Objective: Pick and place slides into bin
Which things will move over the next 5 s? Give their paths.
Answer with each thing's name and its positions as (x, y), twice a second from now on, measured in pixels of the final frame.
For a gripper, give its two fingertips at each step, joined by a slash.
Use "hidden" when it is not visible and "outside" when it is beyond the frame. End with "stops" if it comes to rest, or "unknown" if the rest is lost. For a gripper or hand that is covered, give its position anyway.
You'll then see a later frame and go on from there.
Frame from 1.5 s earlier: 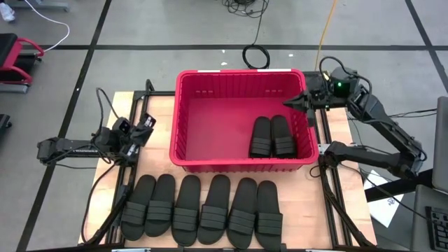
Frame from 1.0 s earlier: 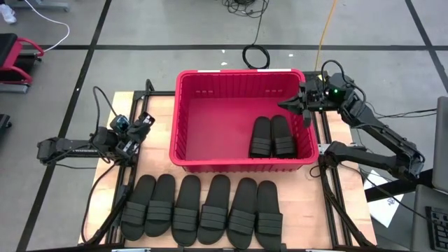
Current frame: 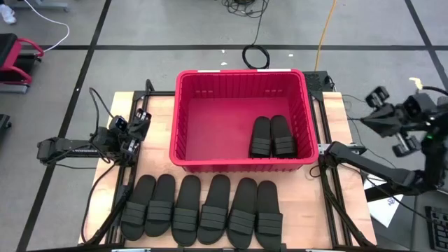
robot's left gripper: (150, 120)/(150, 121) (154, 118)/(154, 119) (159, 119)/(159, 120) (159, 119)/(159, 120) (159, 114)/(160, 115) (159, 114)/(159, 114) (159, 114)/(159, 114) (160, 114)/(160, 115) (167, 117)/(167, 118) stops
robot's right gripper: (361, 119)/(361, 119) (364, 121)/(364, 121) (369, 107)/(369, 107) (319, 122)/(319, 122) (332, 99)/(332, 99) (296, 83)/(296, 83) (279, 131)/(279, 131) (293, 169)/(293, 169) (303, 190)/(303, 190) (286, 201)/(286, 199) (289, 216)/(286, 208)

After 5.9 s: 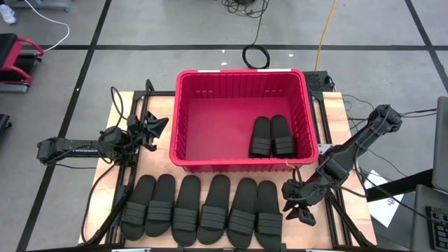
black slide sandal: (268, 216) (268, 216) (268, 216) (268, 216) (268, 216) (268, 216) (268, 216) (269, 217) (270, 221) (268, 217) (264, 167)
robot's right gripper: (287, 220)/(285, 212) (287, 220)/(285, 213) (289, 215)/(287, 208) (281, 218)/(279, 212) (274, 214)/(272, 207) (273, 219)/(272, 213) (270, 221)/(269, 215) (269, 227)/(268, 221) (273, 230)/(273, 230) (276, 236)/(276, 236) (269, 178)/(269, 178)

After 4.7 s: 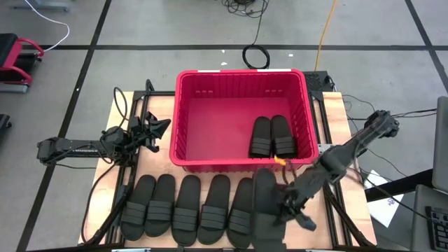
black slide sandal: (267, 213) (263, 139) (263, 90) (247, 98) (241, 114) (236, 128) (238, 137) (239, 140) stops
robot's right gripper: (275, 224)/(275, 224) (269, 147)/(269, 147) (263, 103)/(263, 103) (248, 109)/(248, 109) (234, 127)/(234, 127) (237, 134)/(237, 134) (238, 144)/(238, 143) (242, 148)/(242, 148) (241, 146)/(241, 143) (236, 119)/(236, 114) (258, 116)/(258, 116)

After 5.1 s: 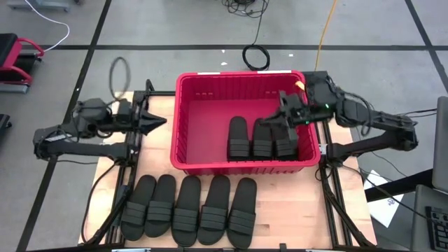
black slide sandal: (242, 213) (242, 213) (242, 213) (242, 213) (242, 213) (242, 213) (242, 213) (242, 213) (242, 213) (242, 215) (228, 178)
robot's left gripper: (169, 120)/(169, 121) (184, 117)/(184, 118) (215, 135)/(214, 136) (223, 206)/(222, 207) (235, 223)/(234, 224) (240, 220)/(239, 222) (245, 204)/(239, 218) (245, 207)/(238, 223) (244, 215)/(238, 229) (241, 226)/(240, 227) (243, 213)/(243, 213)
robot's right gripper: (261, 123)/(261, 123) (293, 143)/(293, 143) (314, 147)/(314, 147) (312, 144)/(312, 144) (312, 148)/(312, 148) (311, 150)/(311, 150) (309, 153)/(309, 153) stops

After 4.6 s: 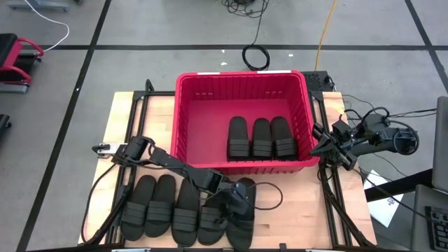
black slide sandal: (242, 215) (225, 168) (208, 122) (202, 106) (211, 125) (216, 132) (220, 138) (218, 137) stops
robot's left gripper: (239, 228)/(239, 228) (241, 197)/(240, 197) (210, 133)/(210, 133) (204, 120)/(204, 120) (210, 135)/(210, 135) (215, 145)/(215, 145) (218, 142)/(218, 142) (215, 138)/(215, 138) (217, 142)/(217, 142) stops
robot's right gripper: (310, 154)/(310, 154) (311, 154)/(311, 154) (310, 152)/(310, 152) (303, 129)/(303, 129) stops

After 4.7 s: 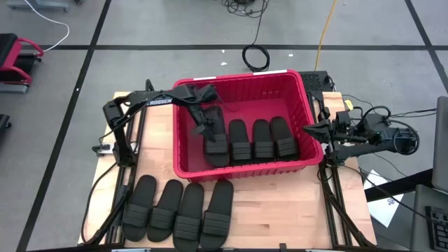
robot's left gripper: (216, 142)/(216, 142) (212, 146)/(212, 146) (214, 148)/(214, 148) (215, 148)/(215, 148) (216, 146)/(215, 149) (217, 135)/(215, 144) (200, 129)/(200, 134) (192, 107)/(192, 107) (194, 92)/(194, 92) (197, 88)/(197, 88) (192, 114)/(192, 114)

